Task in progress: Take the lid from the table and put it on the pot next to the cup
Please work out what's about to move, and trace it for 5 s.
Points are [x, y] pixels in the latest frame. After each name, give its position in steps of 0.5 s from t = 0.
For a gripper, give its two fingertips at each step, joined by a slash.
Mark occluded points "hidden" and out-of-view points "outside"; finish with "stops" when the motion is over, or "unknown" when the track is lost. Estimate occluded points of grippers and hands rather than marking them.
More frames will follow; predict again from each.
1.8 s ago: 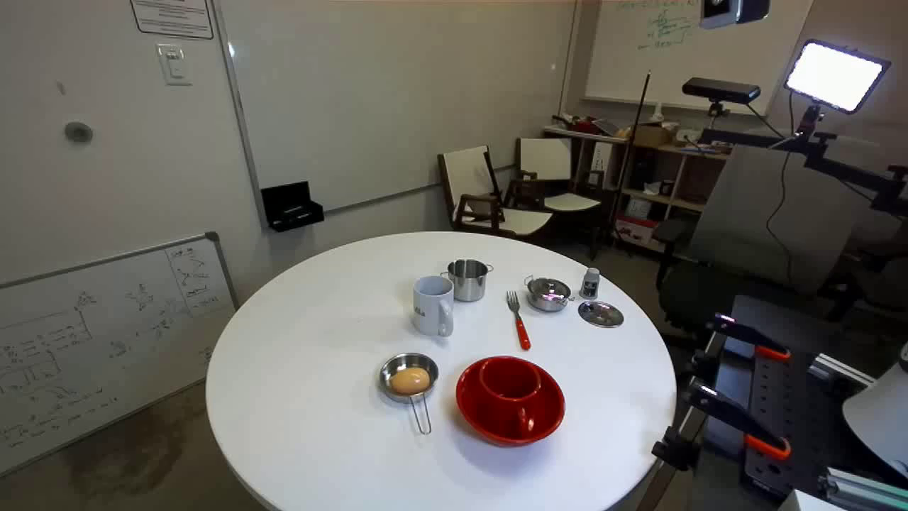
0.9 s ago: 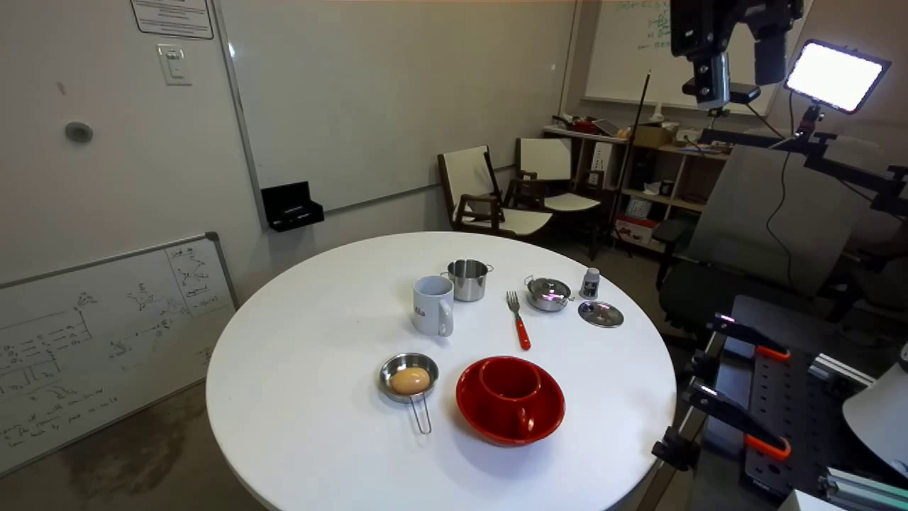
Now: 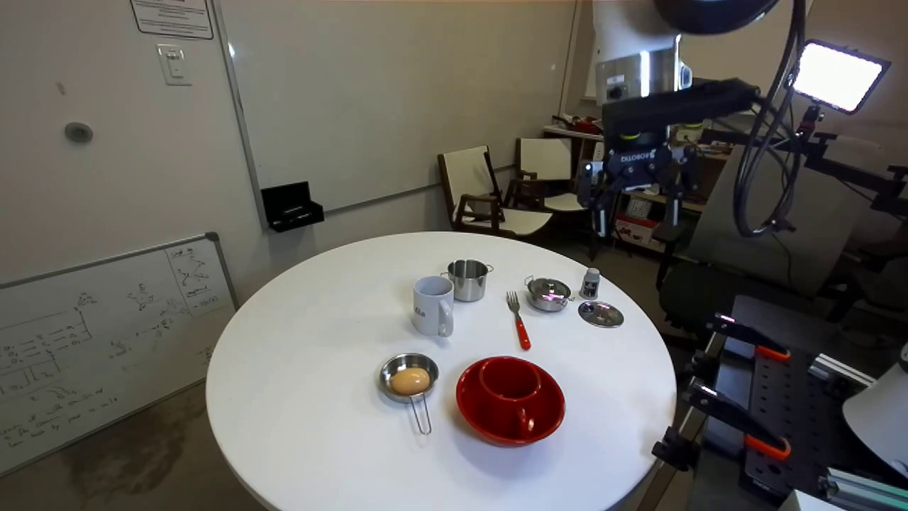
gripper: [665, 225]/[602, 234] [669, 262]/[610, 265] [668, 261]/[609, 263] [654, 278]/[602, 274] [632, 296]/[587, 289] [629, 300]/[586, 292] [636, 303]/[594, 294] [630, 301]/[590, 291] [626, 305]/[588, 295] [624, 312]/[586, 300] [619, 315]/[591, 307]

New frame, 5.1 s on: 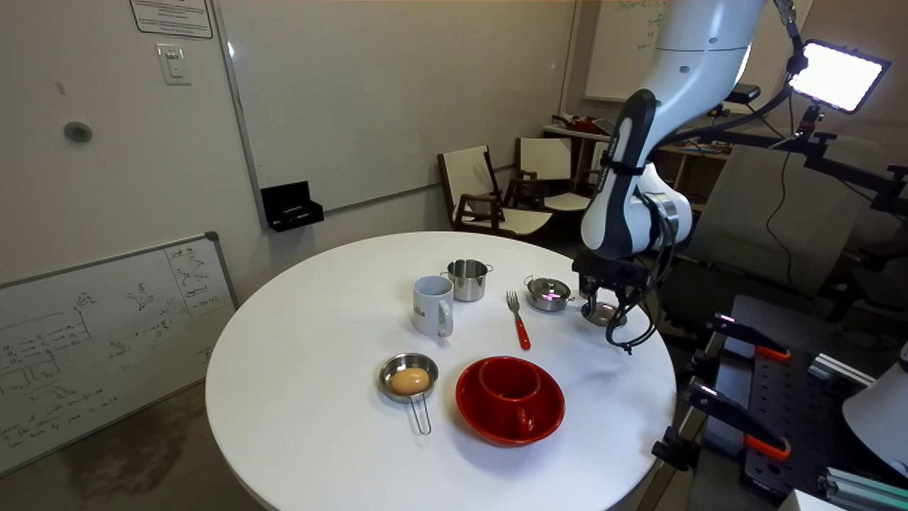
round steel pot lid: [603, 314] [603, 314] [603, 314] [595, 301] [588, 288] [566, 273] [542, 260] [532, 258] [515, 258] [498, 257] [480, 260]
gripper: [617, 314]/[592, 307] [606, 309]/[601, 308] [606, 309]/[602, 308] [609, 295]/[605, 294] [597, 281]/[593, 280] [570, 271]/[566, 270] [540, 255]/[536, 254] [536, 254]/[532, 254] [526, 255]/[522, 254] [499, 254]/[495, 253] [480, 257]/[476, 257]

